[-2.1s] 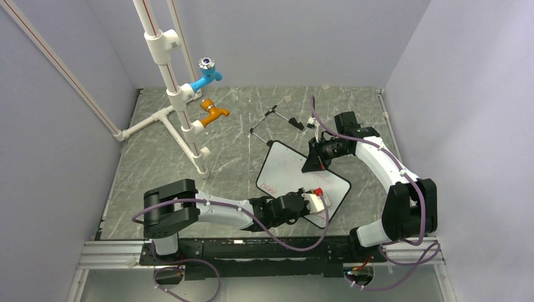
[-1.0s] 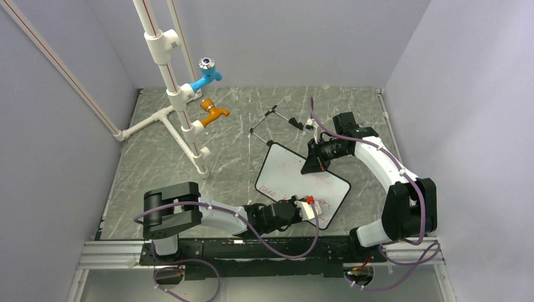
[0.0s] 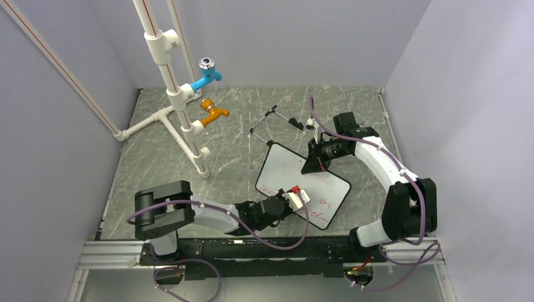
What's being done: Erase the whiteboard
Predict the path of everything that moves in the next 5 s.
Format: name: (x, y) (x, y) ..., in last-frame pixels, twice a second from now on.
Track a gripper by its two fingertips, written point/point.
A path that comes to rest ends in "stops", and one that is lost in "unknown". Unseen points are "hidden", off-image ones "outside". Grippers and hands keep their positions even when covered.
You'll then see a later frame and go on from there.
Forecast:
robot's left gripper: (294, 196)/(294, 196) (289, 196)/(289, 196) (303, 208)/(303, 208) (328, 201)/(328, 201) (317, 216)/(317, 216) (311, 214)/(311, 214) (317, 206)/(317, 206) (319, 187)/(319, 187) (325, 206)/(325, 206) (325, 218)/(325, 218) (325, 206)/(325, 206)

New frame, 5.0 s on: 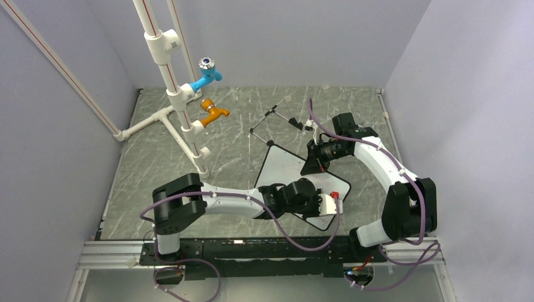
yellow and black eraser: hidden hidden hidden (272, 172) (262, 177) (261, 178) (263, 185) (263, 187) (260, 185) (260, 182) (267, 187)
robot's left gripper: (325, 206)/(325, 207) (318, 195)/(318, 195) (289, 186)/(289, 186) (274, 172)/(274, 172) (262, 179)/(262, 179) (268, 187)/(268, 187) (277, 198)/(277, 199) (261, 189)/(261, 189) (273, 196)/(273, 196) (260, 188)/(260, 188) (267, 190)/(267, 190)

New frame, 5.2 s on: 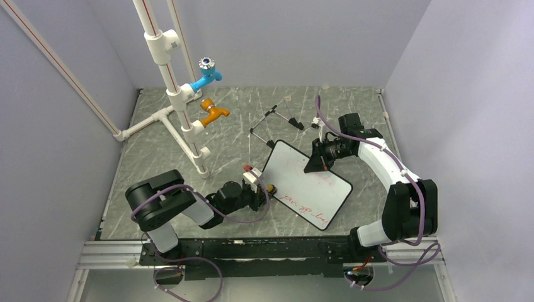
yellow and black eraser: (270, 189) (252, 185) (256, 188) (262, 185) (266, 186) (267, 186) (264, 184) (265, 183) (272, 185) (281, 197) (283, 199)
robot's left gripper: (271, 194)/(271, 194) (248, 181)/(249, 181) (259, 192)/(259, 192) (258, 190)/(258, 190) (263, 191)/(263, 191) (275, 197)/(275, 197) (259, 187)/(259, 187) (274, 197)/(274, 198) (274, 196)/(274, 196) (274, 189)/(274, 189) (284, 206)/(284, 206)

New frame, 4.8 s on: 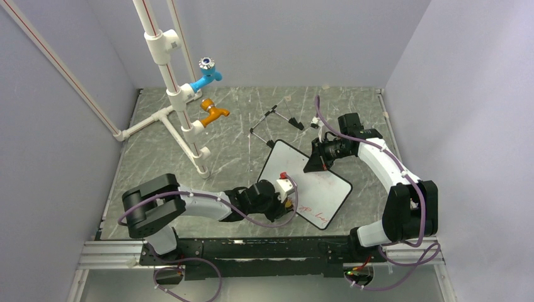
yellow and black eraser: (288, 204) (275, 189) (277, 189) (283, 198) (273, 190) (276, 191) hidden hidden hidden hidden (286, 198)
robot's left gripper: (285, 210)/(285, 210) (273, 193)/(273, 193) (279, 196)/(280, 196) (280, 202)/(280, 202) (268, 192)/(268, 193) (276, 198)/(276, 198) (271, 194)/(271, 194) (270, 194)/(270, 194) (279, 200)/(279, 200) (289, 209)/(289, 210) (275, 199)/(276, 199)

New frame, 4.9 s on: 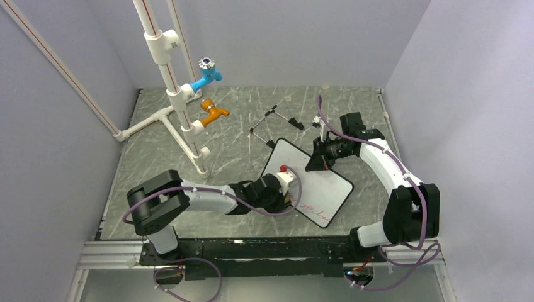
yellow and black eraser: (287, 199) (284, 195) (290, 194) (293, 195) (290, 195) (284, 190) (259, 167) (261, 166) (287, 183) hidden hidden
robot's left gripper: (283, 205)/(283, 206) (271, 195)/(271, 195) (299, 199)/(299, 199) (280, 196)/(280, 196) (279, 196)/(279, 196) (286, 198)/(287, 198) (262, 172)/(262, 172) (260, 169)/(260, 169) (279, 182)/(279, 182) (294, 194)/(295, 194) (274, 180)/(274, 180)

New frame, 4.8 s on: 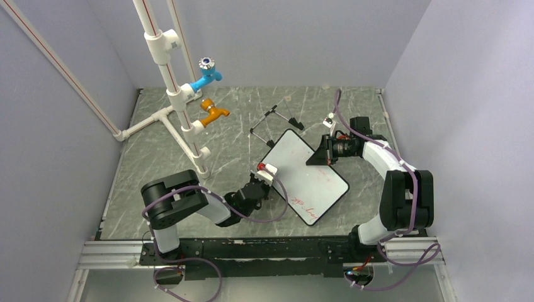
robot's left gripper: (271, 176)/(271, 176) (292, 198)/(292, 198) (272, 184)/(272, 184) (293, 200)/(294, 200) (281, 182)/(281, 182) (298, 202)/(298, 202) (292, 188)/(292, 188) (299, 201)/(300, 201) (298, 196)/(298, 197) (298, 200)/(298, 200) (297, 201)/(297, 201)

